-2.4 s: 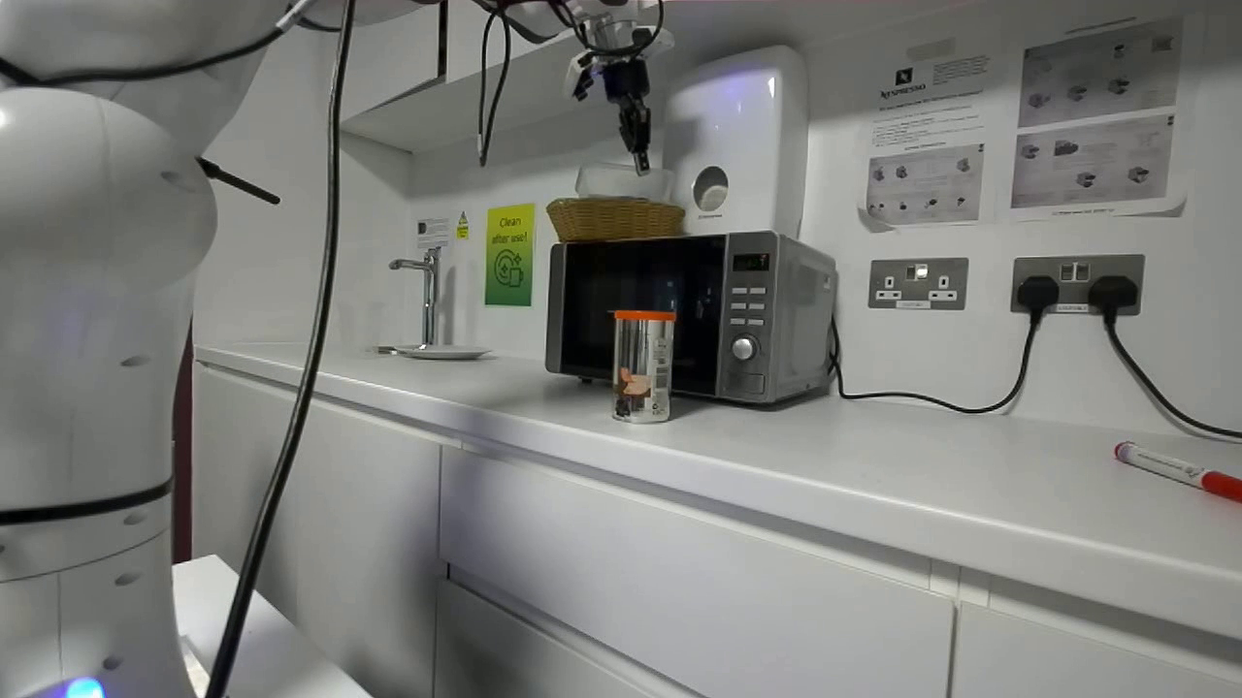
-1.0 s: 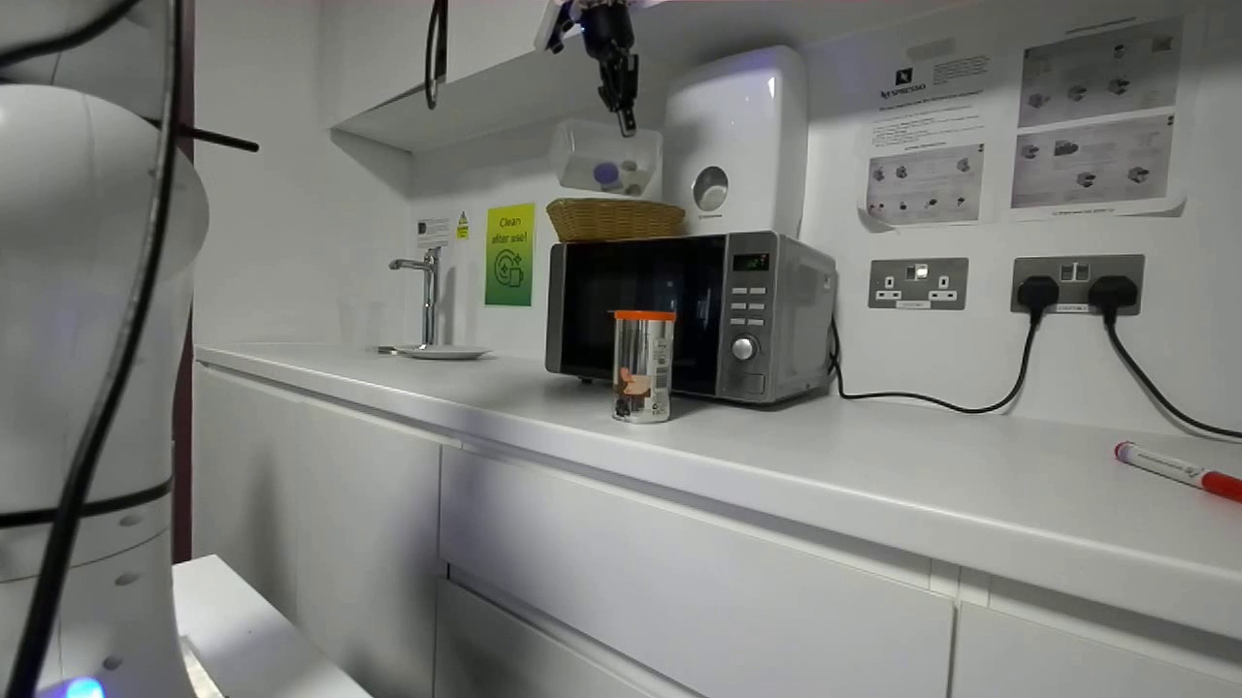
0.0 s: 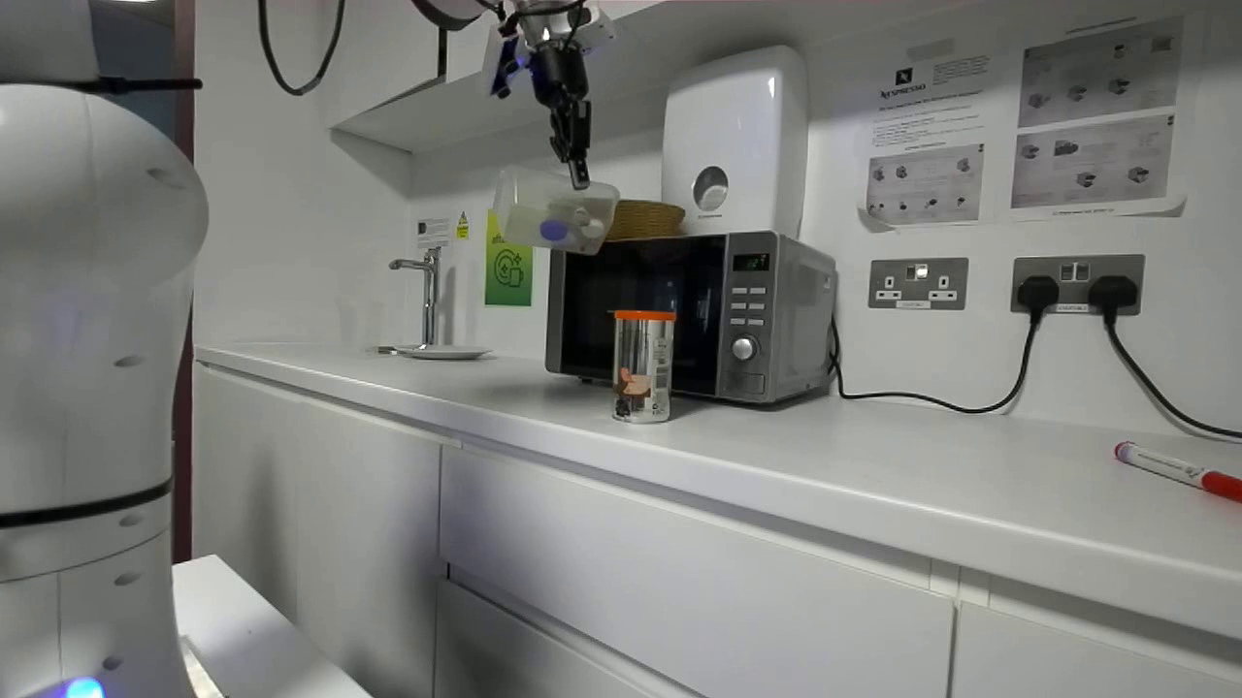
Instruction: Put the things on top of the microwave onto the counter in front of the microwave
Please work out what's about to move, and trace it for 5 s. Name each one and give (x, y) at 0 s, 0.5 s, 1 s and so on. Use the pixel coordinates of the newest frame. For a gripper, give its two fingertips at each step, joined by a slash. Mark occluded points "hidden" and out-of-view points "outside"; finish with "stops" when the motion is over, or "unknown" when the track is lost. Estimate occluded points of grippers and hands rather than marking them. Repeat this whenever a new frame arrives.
clear plastic container: (555, 209) (532, 262) (512, 306) (508, 333) (496, 354) (478, 364) (468, 369) stops
gripper: (584, 189)/(584, 190) (553, 248)/(552, 248) (543, 287)/(542, 287) (540, 316)/(539, 316) (531, 340)/(530, 340) (511, 346)/(510, 346) (510, 348)/(497, 349) (526, 335)/(494, 340) (573, 239)/(542, 254) (590, 177)/(563, 196) (602, 179)/(582, 198)

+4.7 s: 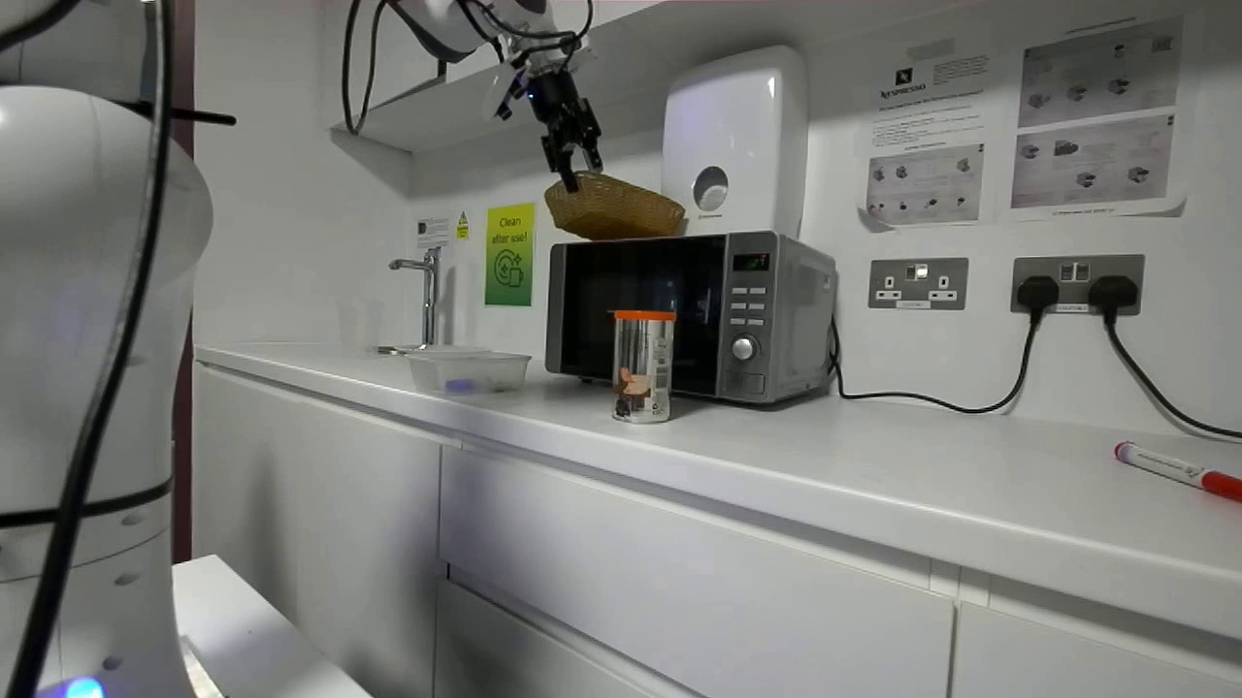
gripper: (598, 174)/(575, 193) (600, 178)/(580, 198) (572, 190)/(550, 202) (563, 183)/(540, 194) (596, 176)/(574, 189) (623, 210)/(600, 222) (627, 222)/(609, 231) (624, 227)/(619, 229) (630, 214)/(627, 216) (620, 218)/(617, 220) (595, 208)/(592, 211)

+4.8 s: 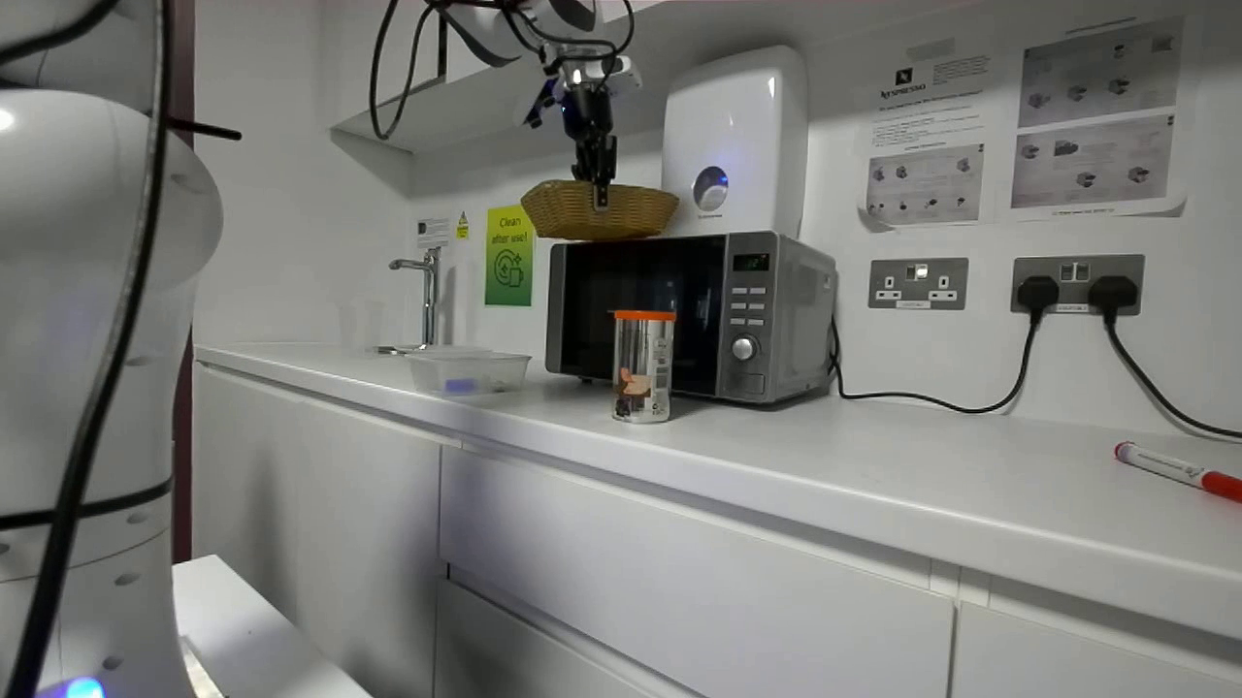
wicker basket: (600, 209) (578, 215) (556, 220) (547, 239) (540, 259) (536, 279) (537, 300) (534, 317) (527, 332) (520, 345) (514, 360)
gripper: (604, 214)/(601, 216) (584, 205)/(581, 208) (564, 212)/(561, 215) (544, 230)/(541, 233) (534, 243)/(532, 245) (545, 278)/(542, 280) (547, 296)/(543, 298) (538, 314)/(534, 316) (535, 326)/(531, 328) (528, 343)/(523, 344) (524, 350)/(517, 353)

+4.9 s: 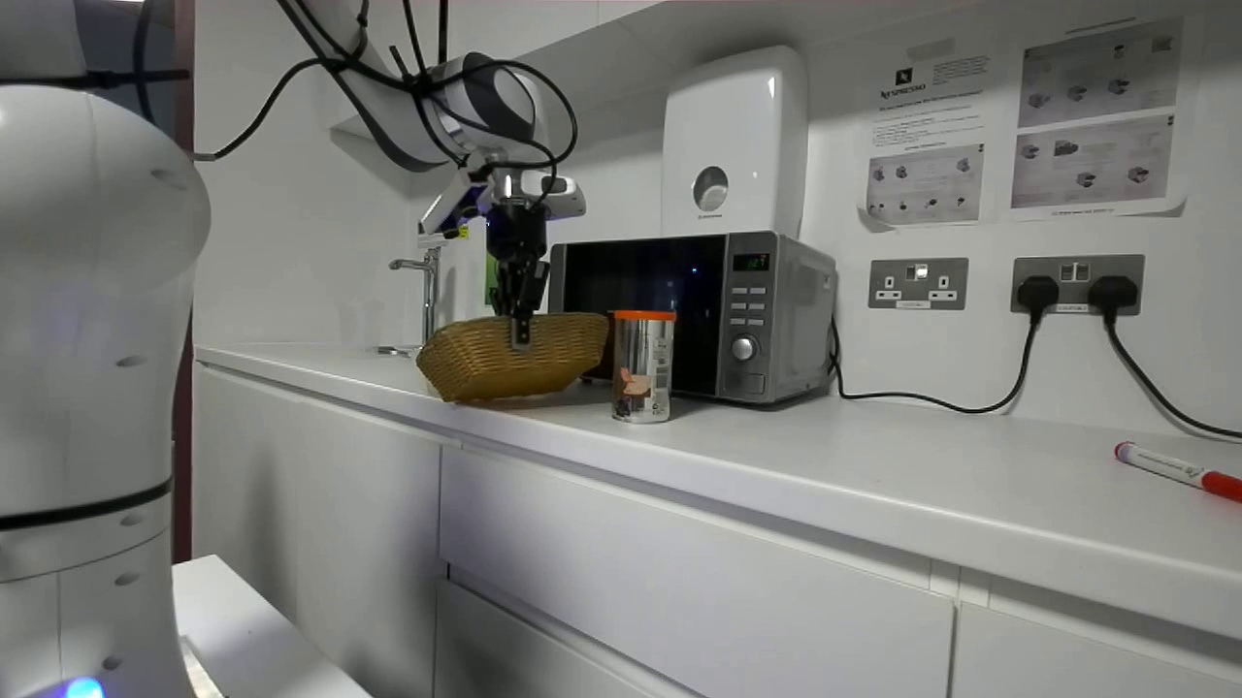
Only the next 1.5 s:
wicker basket: (512, 357) (522, 380) stops
gripper: (523, 350)/(518, 353) (532, 341)/(510, 352) (551, 307)/(520, 322) (573, 250)/(551, 263)

